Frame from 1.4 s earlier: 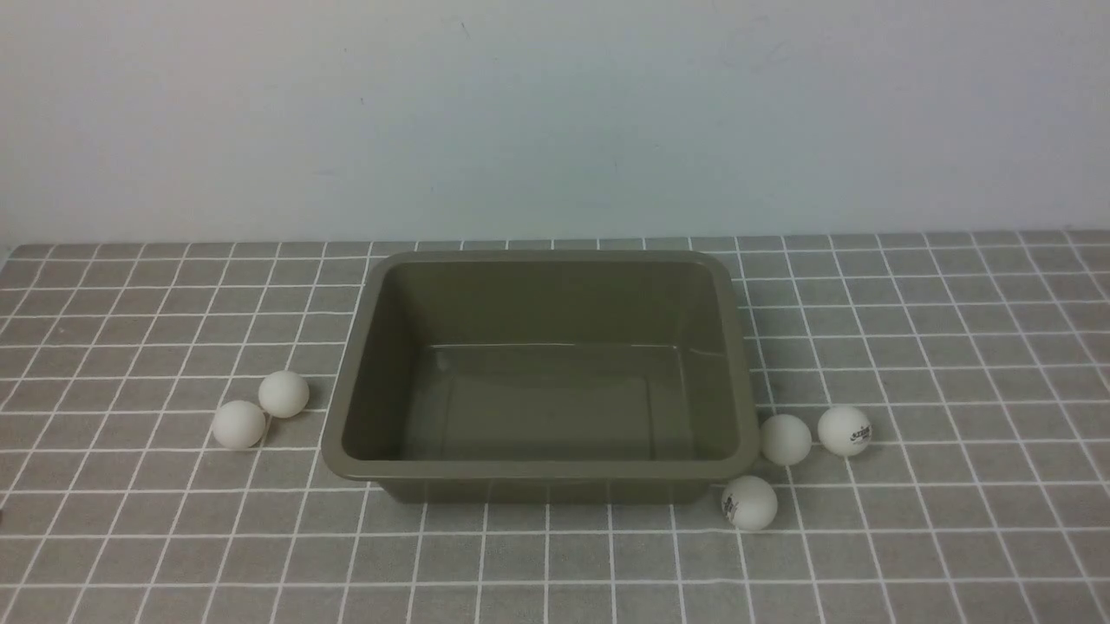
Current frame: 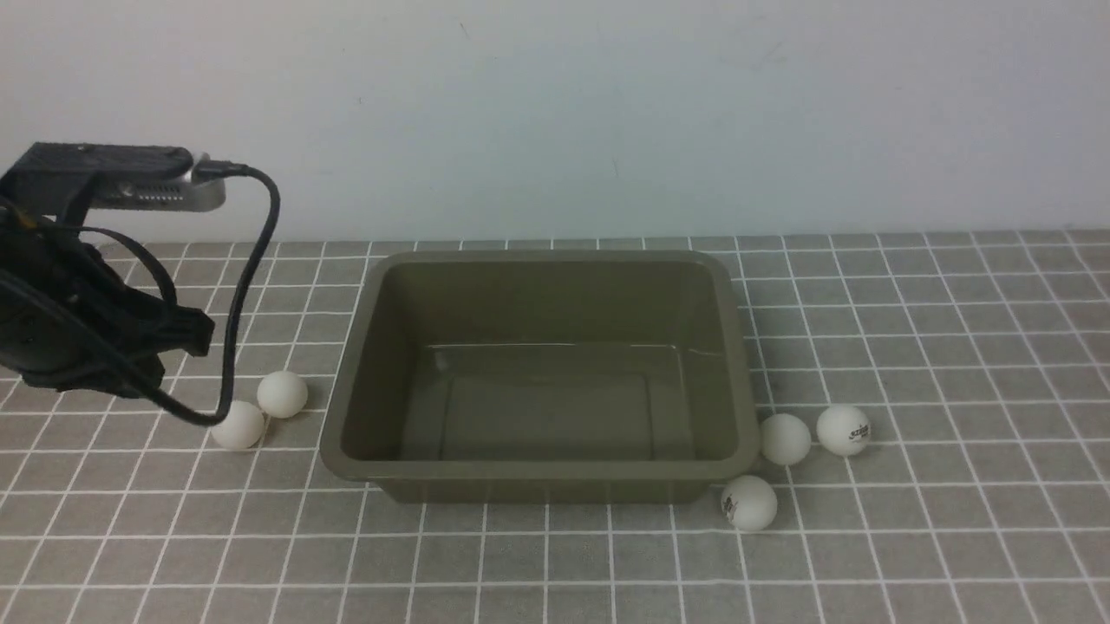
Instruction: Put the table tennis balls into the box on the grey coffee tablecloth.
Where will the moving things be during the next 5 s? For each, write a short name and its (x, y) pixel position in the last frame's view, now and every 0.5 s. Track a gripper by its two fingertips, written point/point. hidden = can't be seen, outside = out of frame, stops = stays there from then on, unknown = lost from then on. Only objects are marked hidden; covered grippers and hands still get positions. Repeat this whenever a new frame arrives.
white table tennis ball: (239, 425) (238, 425) (236, 425) (225, 432) hidden (430, 434) (431, 416) (433, 410) (435, 413) (434, 418) (418, 454)
white table tennis ball: (283, 393) (283, 393) (283, 393) (283, 393) (283, 393) (283, 393) (283, 393) (283, 393) (261, 323) (430, 276) (574, 348)
white table tennis ball: (845, 430) (845, 430) (845, 430) (845, 430) (845, 430) (851, 412) (843, 349) (668, 393) (601, 406) (571, 407) (553, 409)
robot's left gripper: (139, 379)/(143, 379) (172, 377)/(204, 379) (204, 424)/(272, 424) (202, 425)/(245, 426) (360, 354)/(403, 363) (313, 295)/(364, 303) (148, 317)/(148, 317) (253, 366)/(317, 369) (247, 362)/(284, 367) (425, 278)/(460, 289) (416, 269)/(437, 276)
robot's right gripper: outside outside outside (1101, 310)/(1101, 310) (891, 357)/(930, 358) (830, 409)/(881, 409) (821, 253)/(862, 254) (629, 270)/(690, 264) (875, 188)/(923, 170) (836, 383)/(860, 383) (760, 445)/(817, 446)

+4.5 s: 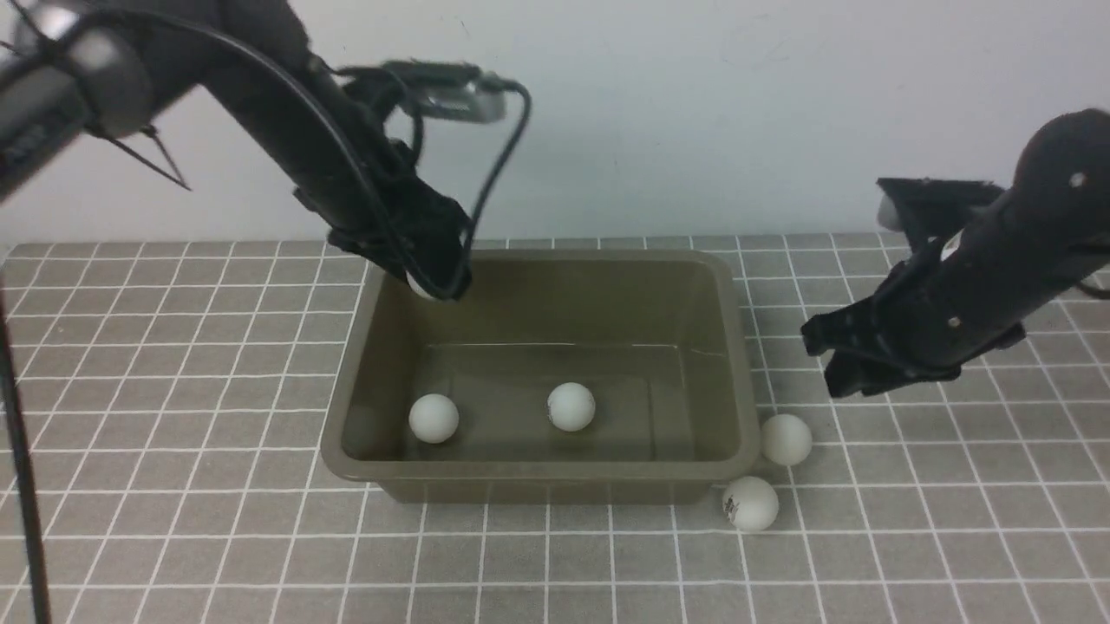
white table tennis ball: (434, 418) (418, 454) (416, 468) (444, 470) (471, 471) (471, 470) (464, 469) (456, 468) stops
white table tennis ball: (430, 276) (574, 348) (663, 357) (685, 382) (707, 407) (707, 403) (702, 391) (697, 380) (701, 382) (705, 384) (704, 390)
white table tennis ball: (571, 407) (553, 409) (546, 419) (548, 429) (549, 438) (546, 445) (541, 451) (536, 458) stops
white table tennis ball: (786, 439) (791, 440) (800, 267) (673, 324) (546, 380) (541, 400) (567, 411) (593, 421) (595, 423) (595, 426) (608, 416)
white table tennis ball: (749, 503) (749, 503) (749, 503) (777, 516) (804, 529) (838, 517) (873, 499) (909, 480) (775, 391) (626, 357) (569, 344)
white table tennis ball: hidden hidden hidden hidden (342, 423) (431, 400) (542, 372) (654, 343) (683, 342) (696, 342) (699, 341)
olive green plastic box: (543, 376) (543, 376) (543, 376) (563, 375) (582, 375) stops
robot's left gripper: (425, 278)/(460, 289) (416, 269)/(437, 276) (231, 336)/(231, 336) (329, 403)/(343, 403) (322, 417)/(378, 424) (273, 316)/(314, 322) (469, 352)/(513, 367) (298, 143)/(299, 143) (205, 343)/(205, 343) (188, 341)/(188, 341) (205, 298)/(205, 298)
robot's right gripper: (836, 383)/(860, 383) (760, 445)/(817, 446) (764, 278)/(808, 281) (620, 289)/(694, 285) (651, 306)/(729, 290) (916, 325)/(934, 321) (874, 497)/(926, 487) (878, 485)/(925, 477) (677, 268)/(730, 259) (878, 90)/(881, 89) outside

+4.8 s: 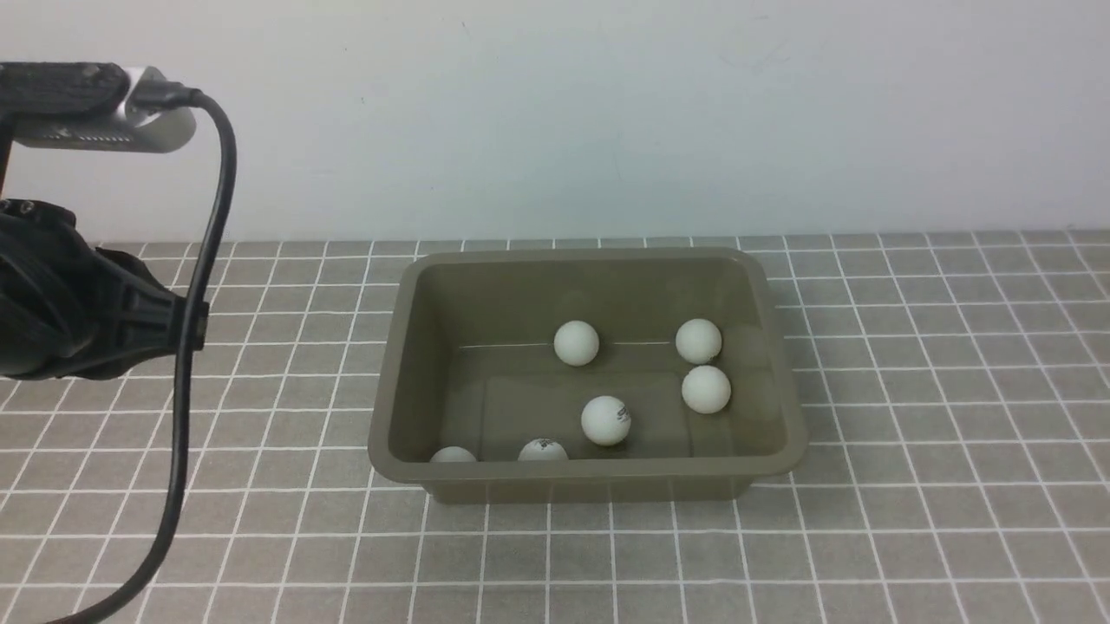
white table tennis ball: (543, 461) (533, 460) (523, 460) (515, 459) (523, 459) stops
white table tennis ball: (605, 419) (612, 412) (619, 405) stops
white table tennis ball: (576, 343) (558, 346) (540, 348) (529, 351) (549, 352) (557, 353) (553, 354) (545, 354) stops
robot's left gripper: (191, 324)/(191, 324) (217, 314)/(217, 314) (103, 454)/(103, 454) (79, 622)/(79, 622) (24, 620)/(24, 620) outside stops

